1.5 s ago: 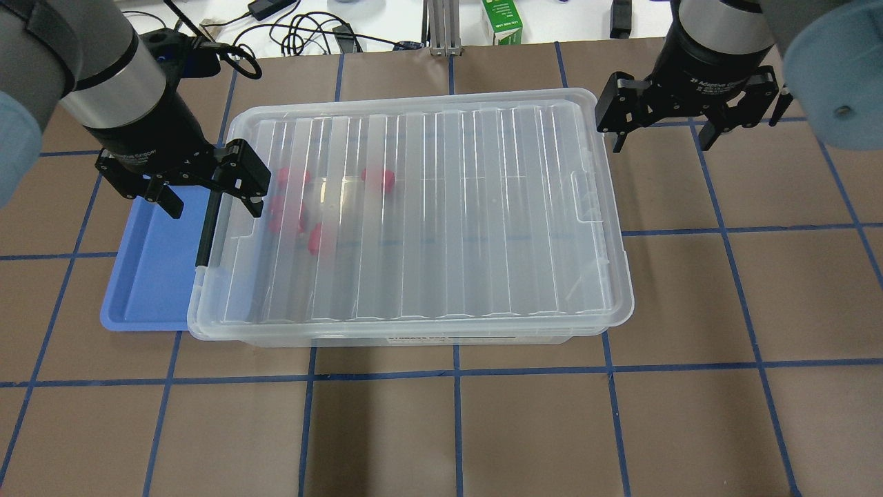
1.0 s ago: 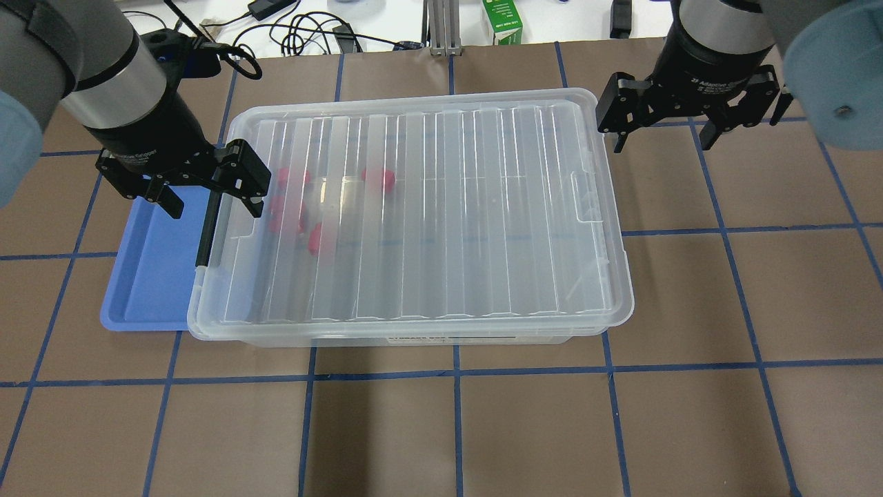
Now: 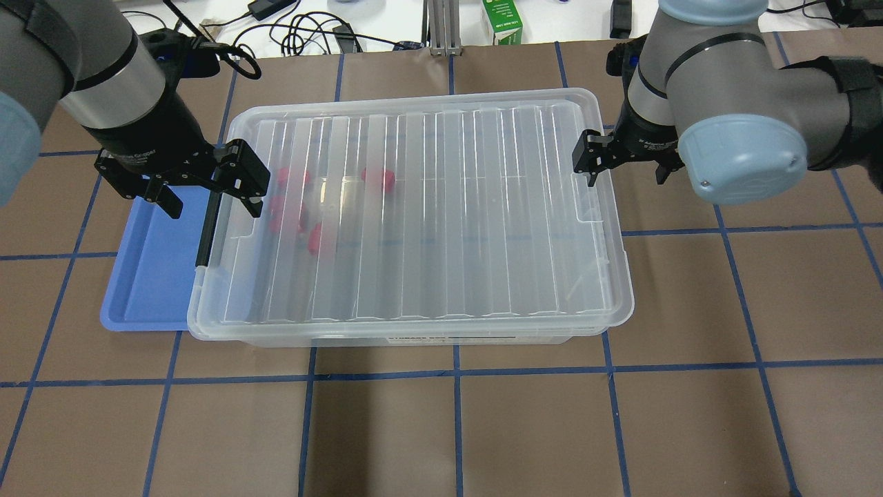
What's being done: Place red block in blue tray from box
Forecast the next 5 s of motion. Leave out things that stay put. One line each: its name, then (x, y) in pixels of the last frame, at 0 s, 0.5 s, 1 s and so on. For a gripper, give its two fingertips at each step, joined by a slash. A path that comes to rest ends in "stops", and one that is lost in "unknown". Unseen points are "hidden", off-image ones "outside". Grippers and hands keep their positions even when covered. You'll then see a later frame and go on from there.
clear plastic lid: (414, 215) (414, 215) (416, 215) (450, 212) (489, 211) (524, 210) (556, 211) (575, 211) (587, 211) (597, 211) (597, 211)
robot's left gripper: (184, 212)/(256, 211) (183, 212)/(256, 211) (184, 213)/(257, 211) (184, 212)/(257, 211) (183, 212)/(256, 210) (184, 212)/(257, 209) (183, 212)/(257, 209) (188, 207)/(259, 205) (184, 205)/(254, 201) (206, 190)/(269, 184) (236, 194)/(294, 187)
robot's right gripper: (593, 179)/(657, 178) (593, 187)/(653, 186) (600, 189)/(660, 186) (630, 185)/(691, 180) (666, 183)/(728, 177) (701, 183)/(763, 174) (733, 185)/(796, 173) (756, 187)/(819, 174) (778, 188)/(843, 176) (785, 179)/(852, 168) (810, 138)/outside

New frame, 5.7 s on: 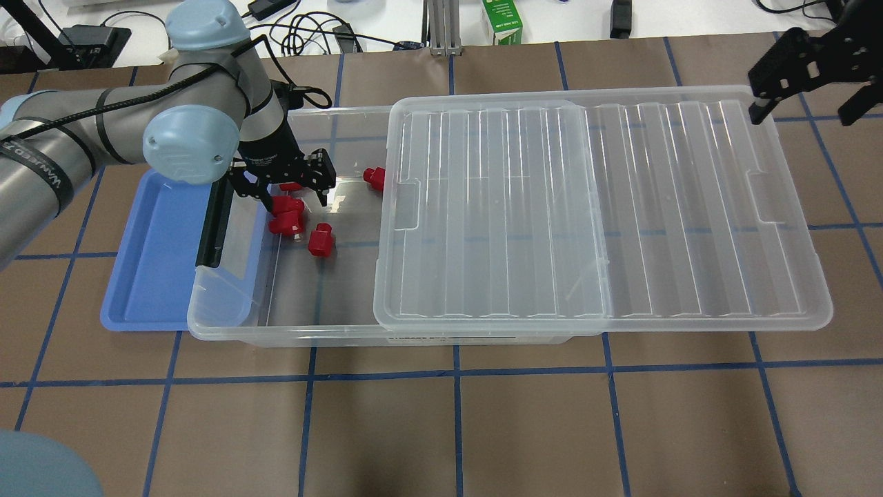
red block: (320, 240) (320, 240) (320, 240) (319, 240) (307, 224) (277, 183) (229, 150) (145, 163) (143, 198) (161, 210) (180, 222)
robot's left gripper: (273, 208)/(323, 202) (286, 221)/(328, 216) (294, 235)/(335, 231) (300, 243)/(337, 241) (310, 239)/(328, 238) (293, 200)/(313, 198) (225, 150)/(247, 149) (115, 166)/(135, 167) (144, 206)/(161, 206) (173, 220)/(189, 220) (181, 228)/(196, 228)
robot's right gripper: (752, 117)/(835, 119) (653, 129)/(734, 133) (655, 132)/(738, 133) (656, 131)/(739, 132) (657, 132)/(740, 133) (657, 133)/(740, 133) (657, 133)/(740, 134) (658, 133)/(741, 133) (666, 130)/(749, 129) (742, 119)/(825, 114) (853, 128)/outside

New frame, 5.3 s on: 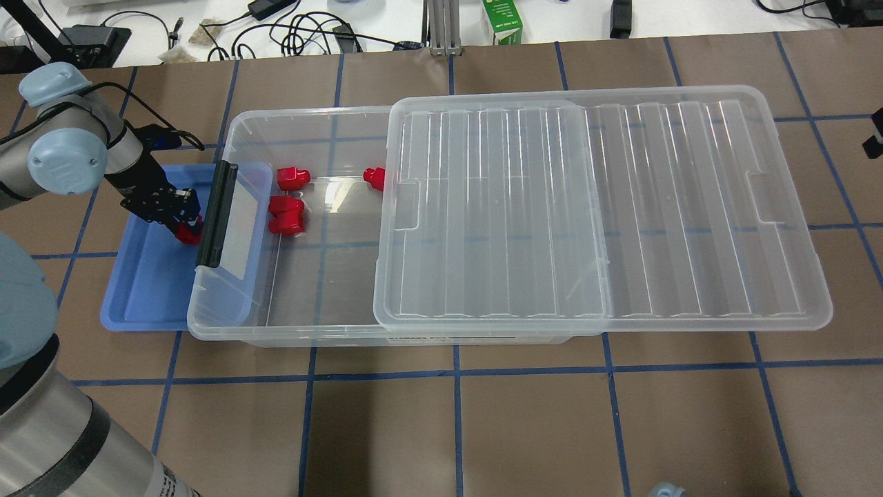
clear plastic lid: (597, 211) (597, 211) (596, 211) (579, 211) (540, 209) (496, 211) (451, 213) (429, 213) stops
robot's left gripper: (181, 232)/(198, 231) (140, 210)/(183, 210) (82, 173)/(136, 175) (113, 146)/(176, 148) (159, 156)/(226, 158) (164, 174)/(234, 174) (168, 206)/(240, 201) (183, 211)/(255, 208) stops
robot's right gripper: (870, 150)/outside (828, 206)/outside (814, 218)/(876, 216) (793, 215)/(853, 215) (742, 206)/(802, 207) (696, 195)/(757, 198) (650, 193)/(710, 195) (628, 190)/(687, 190) (637, 163)/(699, 162) (659, 135)/(734, 135) (641, 135)/(721, 134)

